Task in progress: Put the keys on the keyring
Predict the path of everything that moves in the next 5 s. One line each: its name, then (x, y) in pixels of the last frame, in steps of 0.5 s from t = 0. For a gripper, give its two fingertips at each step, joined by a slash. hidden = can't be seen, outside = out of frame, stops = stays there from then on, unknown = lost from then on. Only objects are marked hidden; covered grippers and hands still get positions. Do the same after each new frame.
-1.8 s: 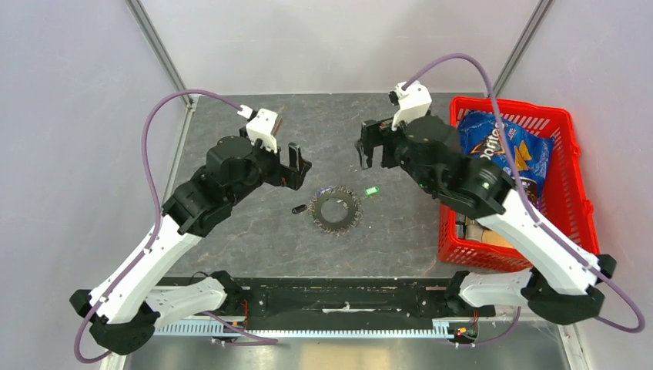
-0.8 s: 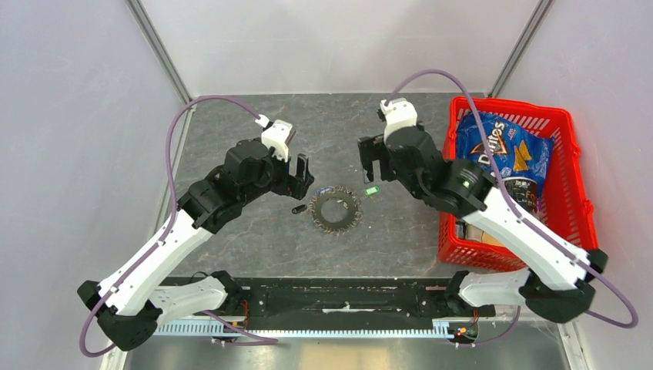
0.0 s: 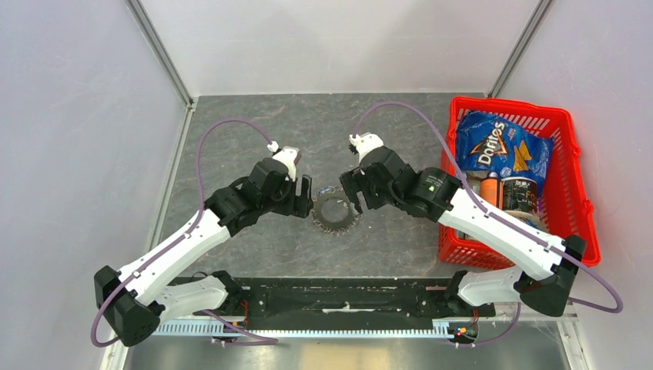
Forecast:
robot's left gripper: (288, 199)/(312, 204) (292, 214)/(310, 216) (304, 211)/(310, 212) (309, 210)/(313, 210) (308, 208)/(315, 209) (311, 209)/(316, 210) (310, 208)/(315, 209) (310, 207)/(315, 208) (311, 207)/(316, 208) (310, 212)/(312, 213) (312, 225)/(312, 225)
robot's right gripper: (351, 201)/(378, 187) (349, 216)/(373, 203) (347, 223)/(370, 210) (347, 227)/(370, 214) (347, 230)/(370, 217) (348, 231)/(371, 218) stops

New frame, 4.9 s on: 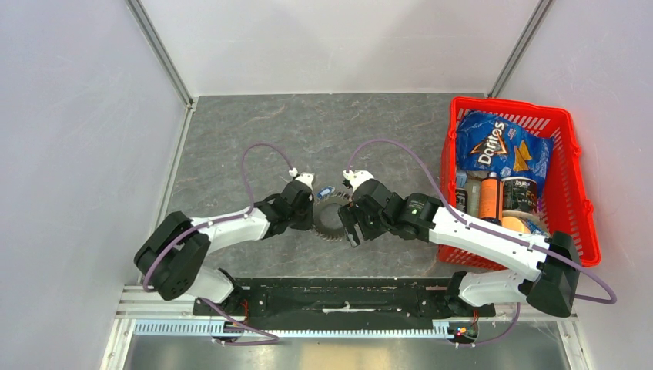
large metal keyring with keys: (333, 217) (333, 218) (333, 219) (333, 220) (333, 220) (333, 220) (333, 220) (333, 220) (332, 220) (331, 223) (330, 233)
robot's left gripper: (312, 221)/(313, 221) (314, 228)/(315, 228) (302, 230)/(312, 231) (297, 232)/(308, 233) (302, 230)/(311, 231) (307, 232)/(312, 233) (309, 233)/(315, 233) (312, 234)/(315, 235) (315, 233)/(315, 233) (317, 229)/(317, 229) (322, 218)/(322, 218)

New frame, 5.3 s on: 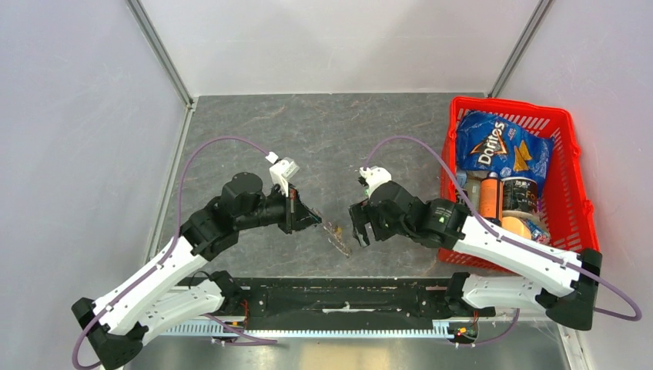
large metal keyring with keys: (331, 234) (331, 247) (337, 243) (343, 249) (336, 261) (325, 265) (333, 271) (325, 281) stops
robot's left gripper: (321, 219)/(321, 219) (321, 225)/(321, 225) (320, 232)/(320, 232) (322, 233)/(322, 233) (322, 234)/(322, 234) (320, 240)/(320, 240) (315, 250)/(315, 250) (314, 254)/(314, 254) stops
robot's right gripper: (355, 233)/(380, 220) (353, 233)/(373, 214) (351, 241)/(362, 219) (342, 239)/(348, 217) (343, 214)/(355, 195) (334, 189)/(357, 180) (346, 191)/(368, 189) (353, 187)/(369, 187) (356, 184)/(368, 184) (359, 187)/(369, 187) (362, 187)/(369, 186)

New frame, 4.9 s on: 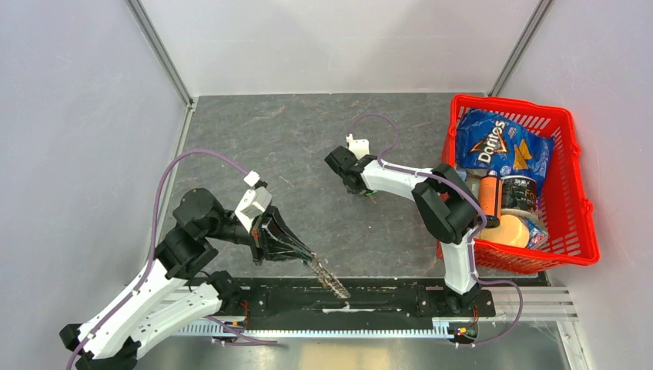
large metal keyring with keys: (329, 277) (329, 279) (330, 281) (325, 278) (324, 286) (329, 289) (325, 290) (326, 287) (328, 284) (331, 281) (333, 279)
key with green tag: (370, 191) (370, 191) (370, 191) (375, 193) (365, 201) (364, 232) (352, 242) (337, 247) (331, 250) (328, 252) (325, 254)
robot's right gripper: (362, 187)/(369, 186) (365, 187)/(370, 187) (369, 187)/(369, 187) (377, 182)/(377, 182) (373, 194)/(373, 194) (364, 222)/(364, 222) (348, 238)/(348, 238) (336, 236)/(336, 236) (329, 244)/(329, 244) (325, 246)/(325, 246) (323, 246)/(323, 246)

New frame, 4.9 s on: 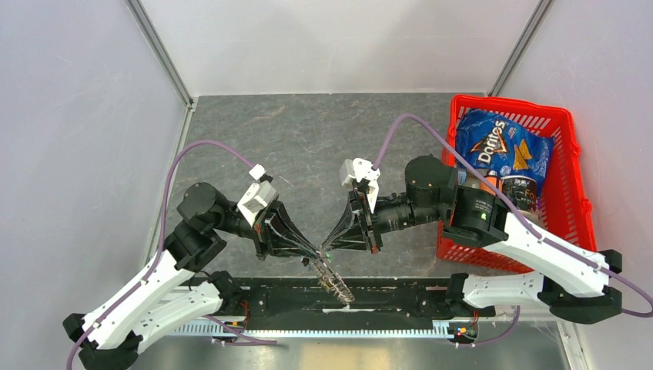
large metal keyring with keys: (333, 279) (335, 279) (330, 279) (330, 280) (330, 281) (331, 281) (326, 283) (315, 281) (306, 276) (310, 275) (314, 276)
key with green tag: (325, 253) (325, 254) (325, 257) (325, 257) (325, 258) (324, 258) (322, 260) (320, 262) (326, 265) (333, 257) (343, 250)
robot's right gripper: (323, 245)/(323, 245) (322, 247)/(322, 247) (323, 247)/(323, 247) (323, 249)/(323, 249) (321, 249)/(321, 249) (320, 250)/(320, 250) (319, 251)/(319, 251) (318, 254)/(318, 254) (323, 257)/(323, 257) (331, 251)/(331, 251) (342, 243)/(342, 243)

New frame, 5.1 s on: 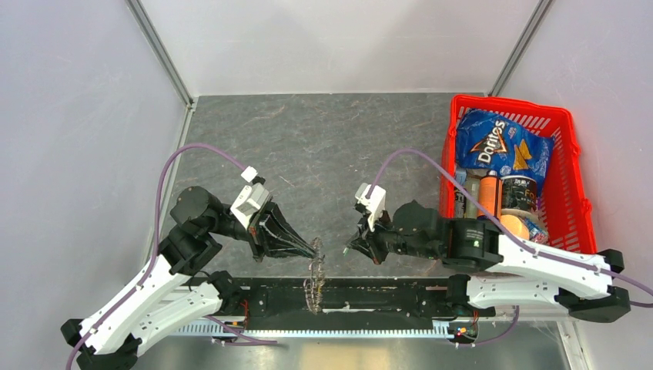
key with green tag: (346, 249) (362, 248) hidden (372, 246) stops
robot's right gripper: (347, 242)/(347, 242) (364, 240)/(364, 240) (367, 236)/(367, 236) (350, 219)/(364, 215) (342, 224)/(353, 212) (350, 240)/(355, 224) (350, 252)/(354, 235) (341, 251)/(343, 240) (328, 253)/(331, 242) (324, 254)/(326, 243) (321, 252)/(322, 242)

